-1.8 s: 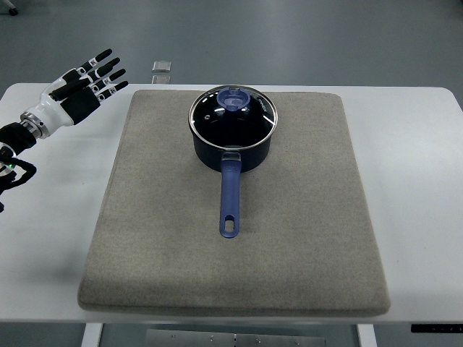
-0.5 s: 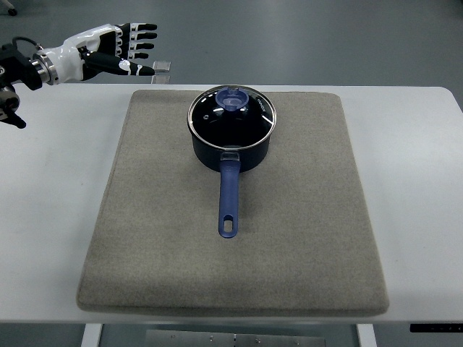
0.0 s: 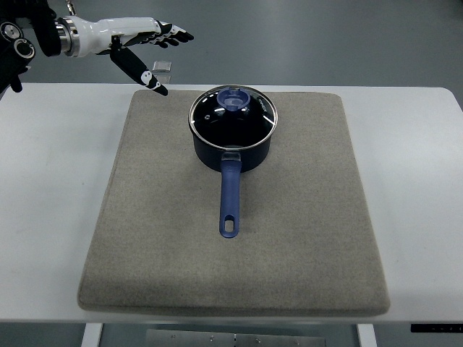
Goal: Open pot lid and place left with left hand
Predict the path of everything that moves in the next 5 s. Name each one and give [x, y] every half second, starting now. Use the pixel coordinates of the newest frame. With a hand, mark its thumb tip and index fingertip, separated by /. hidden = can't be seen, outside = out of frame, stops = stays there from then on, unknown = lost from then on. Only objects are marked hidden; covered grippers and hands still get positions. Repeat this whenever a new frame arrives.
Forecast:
left robot hand: [166, 93]/[192, 38] [191, 105]/[234, 60] [206, 113]/[251, 73] [202, 113]/[244, 75] [206, 114]/[247, 78] [213, 115]/[253, 83] [216, 118]/[254, 90] [219, 119]/[253, 96] [219, 117]/[250, 97] [220, 114]/[247, 95] [218, 113]/[244, 93]

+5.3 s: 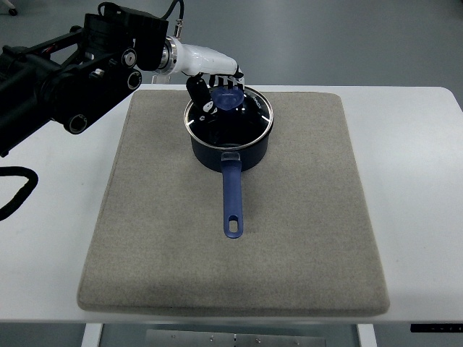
glass lid with blue knob: [229, 117] [228, 109] [189, 90] [158, 80] [153, 103] [149, 125] [147, 138] stops
left robot hand: [217, 111]/[242, 91] [216, 104]/[242, 82] [178, 86]/[200, 62] [147, 77]/[166, 51] [144, 100]/[162, 74] [140, 122]/[157, 98] [139, 125]/[152, 95] [140, 99]/[146, 52] [113, 73]/[128, 29] [81, 54]/[105, 15] [57, 54]/[79, 16]

